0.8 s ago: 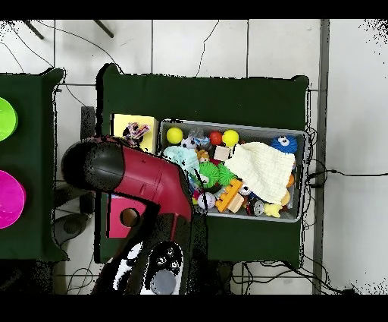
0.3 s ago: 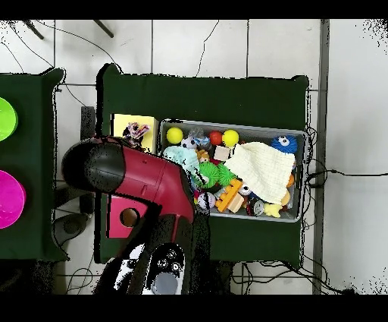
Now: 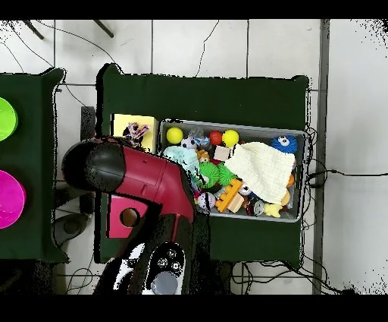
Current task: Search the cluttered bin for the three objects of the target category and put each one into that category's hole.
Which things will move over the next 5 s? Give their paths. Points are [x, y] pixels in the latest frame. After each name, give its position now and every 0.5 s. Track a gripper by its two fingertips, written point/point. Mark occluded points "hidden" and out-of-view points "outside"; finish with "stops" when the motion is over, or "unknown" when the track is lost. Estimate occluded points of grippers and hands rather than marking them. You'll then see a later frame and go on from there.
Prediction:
multicolored rope toy: [136, 132] [136, 132] [136, 132] [135, 132] [134, 132] [130, 129] [128, 127] [131, 130] [133, 132] stops
gripper: [127, 144]/[132, 145] [131, 145]/[131, 145] [140, 140]/[140, 140] [145, 136]/[145, 136] [142, 136]/[142, 136] [133, 132]/[133, 132] [130, 130]/[130, 130] [135, 134]/[135, 134] [138, 138]/[138, 138] [139, 137]/[139, 137] [143, 133]/[143, 133]

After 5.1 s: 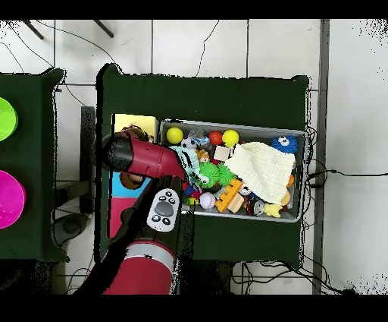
gripper: [143, 132]/[143, 132] [143, 132]/[143, 132] [141, 136]/[141, 136] [134, 141]/[134, 141] [135, 141]/[135, 141] [137, 141]/[137, 141] [140, 129]/[140, 129] [136, 128]/[136, 128] [134, 130]/[134, 130] [130, 141]/[130, 141] [131, 146]/[131, 146]

